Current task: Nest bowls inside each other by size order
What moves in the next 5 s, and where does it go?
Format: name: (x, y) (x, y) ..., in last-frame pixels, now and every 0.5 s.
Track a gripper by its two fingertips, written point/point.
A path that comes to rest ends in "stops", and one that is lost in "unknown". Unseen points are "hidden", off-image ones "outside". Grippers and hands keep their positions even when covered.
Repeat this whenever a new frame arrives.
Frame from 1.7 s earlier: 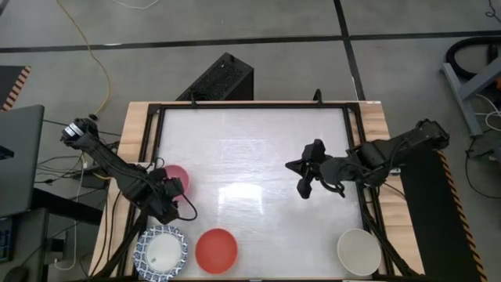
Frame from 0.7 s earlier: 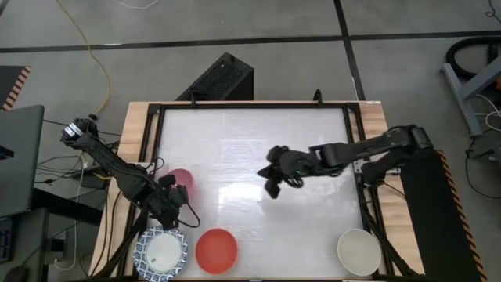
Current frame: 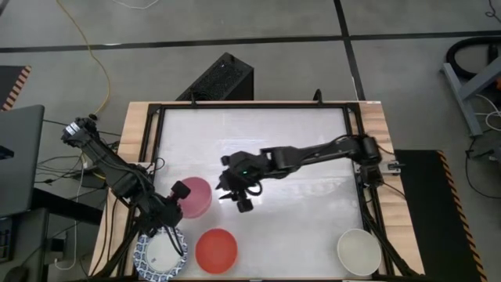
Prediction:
pink bowl: (191, 197) (191, 197) (191, 198) (192, 199) (196, 192) (191, 194) (180, 205) (169, 216) (170, 223) (170, 230) (171, 235)
robot's left gripper: (181, 217)/(181, 217) (179, 216)/(179, 216) (179, 216)/(179, 216) (180, 217)/(180, 217) (185, 211)/(183, 214) (193, 201)/(188, 213) (187, 175)/(186, 189) (187, 164)/(187, 178) (186, 162)/(187, 176) stops
robot's right gripper: (218, 200)/(215, 189) (210, 205)/(204, 196) (210, 210)/(204, 202) (209, 206)/(208, 205) (211, 206)/(211, 205) (210, 199)/(210, 199) (197, 199)/(197, 199) (183, 232)/(183, 232) (183, 252)/(183, 251) stops

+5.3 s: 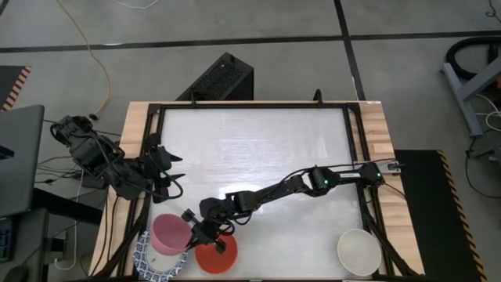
pink bowl: (171, 234) (168, 244) (164, 248) stops
robot's left gripper: (183, 161)/(185, 174) (182, 162)/(184, 175) (180, 169)/(182, 182) (174, 182)/(174, 184) (183, 204)/(183, 204) (173, 223)/(173, 223) (174, 226)/(174, 226) (172, 230)/(172, 230) (173, 234)/(173, 234) (167, 221)/(167, 221) (165, 222)/(165, 222)
robot's right gripper: (187, 251)/(185, 250) (187, 251)/(183, 247) (180, 242)/(173, 233) (208, 186)/(204, 178) (265, 142)/(265, 141) (265, 157)/(265, 156) (263, 159)/(263, 158) (266, 161)/(266, 161) (255, 168)/(255, 165) (232, 190)/(232, 183) (212, 220)/(212, 214)

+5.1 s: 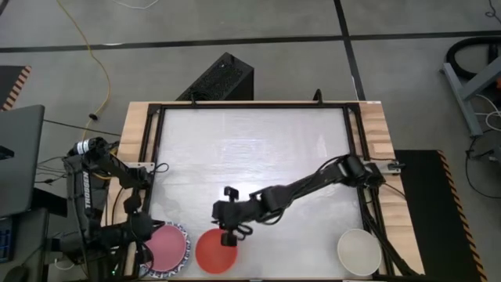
red bowl: (216, 251) (216, 251) (216, 251) (216, 251) (217, 246) (217, 243) (209, 243) (183, 243) (174, 243) stops
robot's left gripper: (165, 223)/(165, 223) (163, 221)/(165, 229) (163, 221)/(166, 232) (163, 214)/(164, 225) (160, 194)/(160, 202) (159, 196)/(160, 203) (160, 196)/(160, 201) stops
robot's right gripper: (211, 225)/(211, 218) (215, 238)/(216, 232) (214, 232)/(215, 226) (212, 236)/(214, 223) (214, 235)/(215, 222) (219, 228)/(220, 226) (210, 224)/(210, 224) (182, 221)/(182, 221) (170, 224)/(170, 223) stops

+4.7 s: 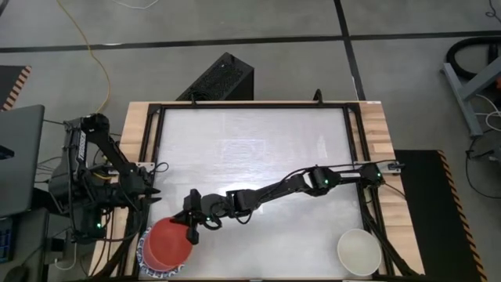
red bowl: (171, 242) (171, 243) (170, 243) (167, 245) (166, 246) (165, 248) stops
robot's left gripper: (161, 194)/(161, 200) (161, 193)/(162, 199) (162, 193)/(163, 199) (162, 193)/(163, 199) (161, 193)/(162, 199) (160, 225)/(160, 229) (164, 271)/(164, 271) (167, 279)/(167, 279) (164, 276)/(164, 276) (160, 270)/(160, 270) (146, 235)/(146, 235)
robot's right gripper: (169, 222)/(169, 221) (170, 222)/(170, 221) (171, 224)/(171, 222) (172, 224)/(173, 223) (169, 228)/(171, 220) (171, 231)/(169, 218) (208, 223)/(206, 207) (208, 229)/(207, 212) (239, 220)/(240, 208) (281, 225)/(285, 214) (261, 236)/(260, 221)

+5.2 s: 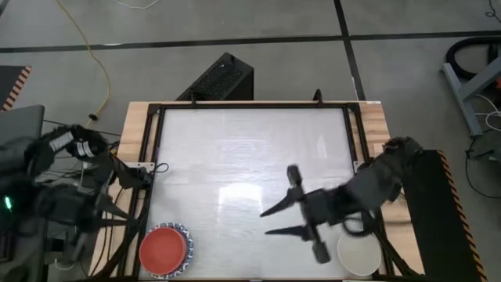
robot's left gripper: (138, 225)/(138, 225) (128, 182)/(128, 182) (117, 119)/(117, 119) (144, 121)/(144, 121) (174, 153)/(174, 153) (181, 163)/(181, 163) (181, 163)/(181, 163) (181, 163)/(181, 163) (182, 164)/(182, 164) (185, 168)/(185, 168) (185, 168)/(185, 168)
robot's right gripper: (265, 231)/(260, 213) (298, 165)/(294, 149) (333, 119)/(331, 106) (330, 124)/(332, 113) (341, 137)/(340, 132) (324, 173)/(324, 168) (322, 201)/(324, 193) (341, 221)/(341, 209) (350, 228)/(348, 214) (353, 235)/(349, 221) (350, 238)/(348, 227)

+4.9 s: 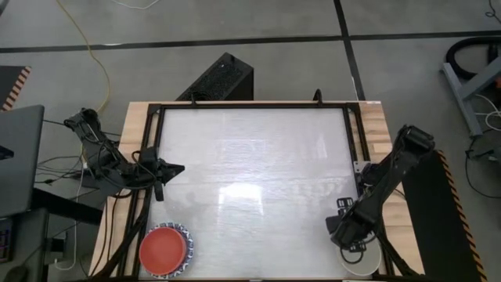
white bowl: (359, 252) (348, 250) (320, 235) (282, 205) (244, 210) (207, 224) (182, 237) (179, 238) stops
robot's left gripper: (185, 168)/(185, 168) (185, 168)/(185, 168) (186, 174)/(186, 174) (191, 184)/(192, 185) (192, 179)/(192, 186) (178, 165)/(178, 170) (168, 156)/(168, 162) (168, 155)/(168, 161) (169, 154)/(169, 159) (171, 156)/(172, 162) (182, 202)/(182, 202)
robot's right gripper: (350, 239)/(346, 226) (349, 236)/(349, 235) (321, 223)/(321, 223) (286, 197)/(286, 197) (247, 189)/(248, 189) (208, 214)/(208, 213) (182, 225)/(182, 224) (170, 228)/(170, 227) (171, 227)/(171, 227) (174, 228)/(174, 228) (176, 227)/(176, 227)

